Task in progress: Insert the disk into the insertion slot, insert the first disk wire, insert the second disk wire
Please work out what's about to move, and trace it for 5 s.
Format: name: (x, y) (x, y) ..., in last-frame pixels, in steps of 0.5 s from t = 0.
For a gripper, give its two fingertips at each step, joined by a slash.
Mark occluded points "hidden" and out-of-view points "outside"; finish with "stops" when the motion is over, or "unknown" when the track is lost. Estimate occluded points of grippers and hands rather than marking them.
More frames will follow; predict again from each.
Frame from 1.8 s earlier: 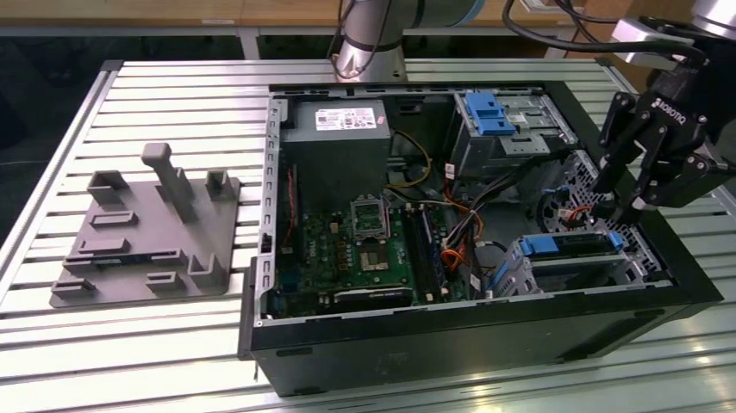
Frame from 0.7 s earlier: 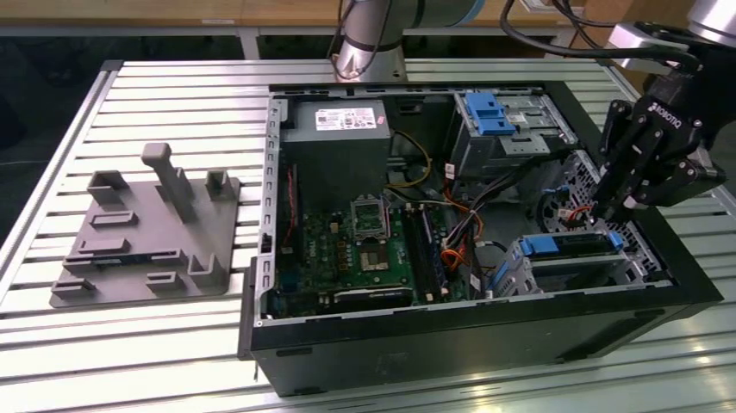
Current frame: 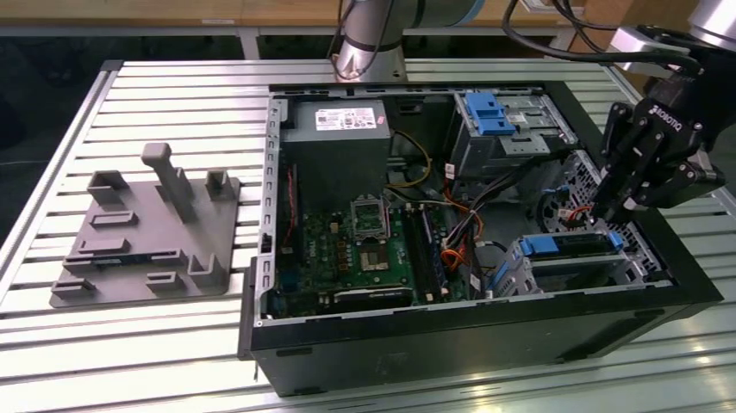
gripper: (600, 204)/(613, 222) (599, 204)/(613, 222) (599, 206)/(611, 222) (601, 209)/(608, 218) (601, 209)/(608, 218) (602, 211)/(605, 215) (591, 212)/(594, 216) stops

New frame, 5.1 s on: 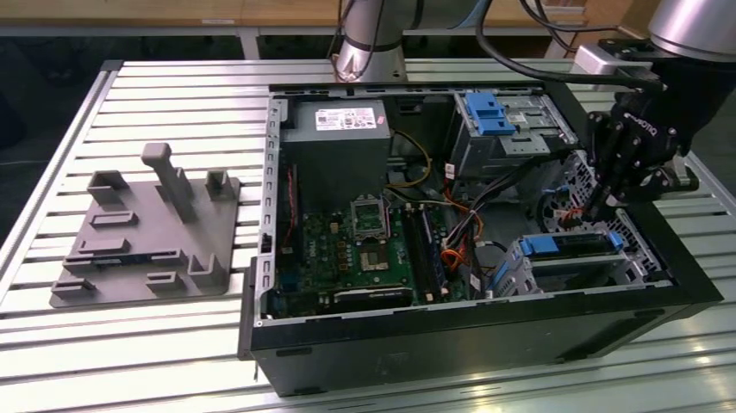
gripper: (594, 213)/(597, 217) (590, 213)/(593, 217) (588, 213)/(592, 217) (589, 213)/(592, 217) (587, 211)/(590, 215) (581, 202)/(584, 206) (579, 199)/(582, 203) (578, 200)/(581, 204) (580, 203)/(583, 207) (583, 204)/(586, 209) (586, 208)/(589, 213)

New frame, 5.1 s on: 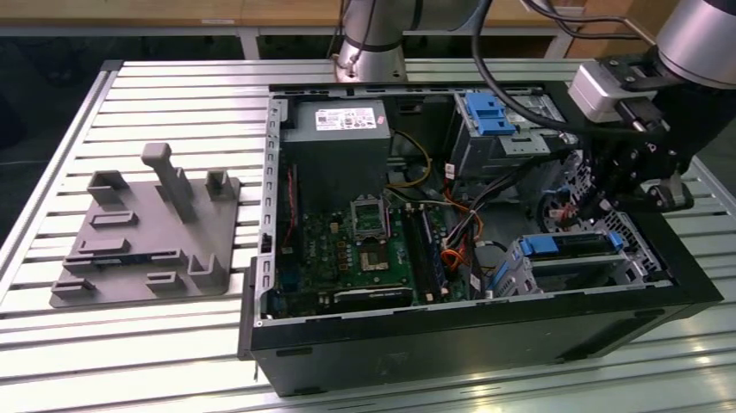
gripper: (587, 209)/(590, 214) (590, 215)/(593, 220) (591, 217)/(594, 222) (591, 219)/(594, 224) stops

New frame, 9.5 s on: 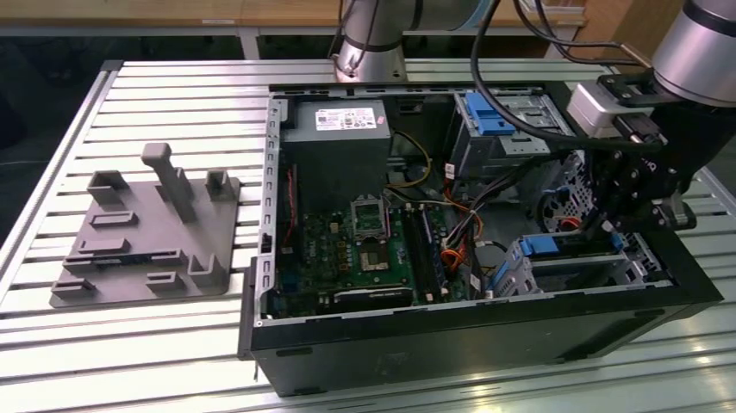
gripper: (590, 232)/(593, 237) (590, 234)/(593, 239) (589, 235)/(594, 242) (590, 224)/(603, 243) (595, 218)/(609, 237) (604, 207)/(619, 227) (611, 201)/(626, 220) stops

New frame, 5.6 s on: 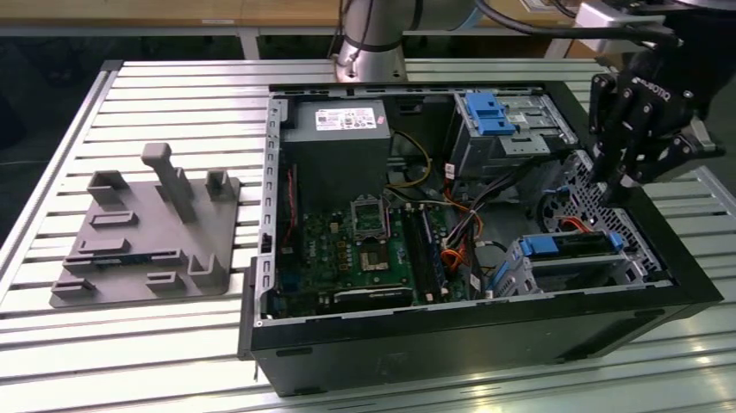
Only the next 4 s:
gripper: (597, 183)/(612, 199) (585, 168)/(599, 183) (577, 163)/(590, 177) (578, 171)/(593, 184) (574, 177)/(589, 188) (558, 177)/(573, 188) (553, 180)/(567, 191) stops

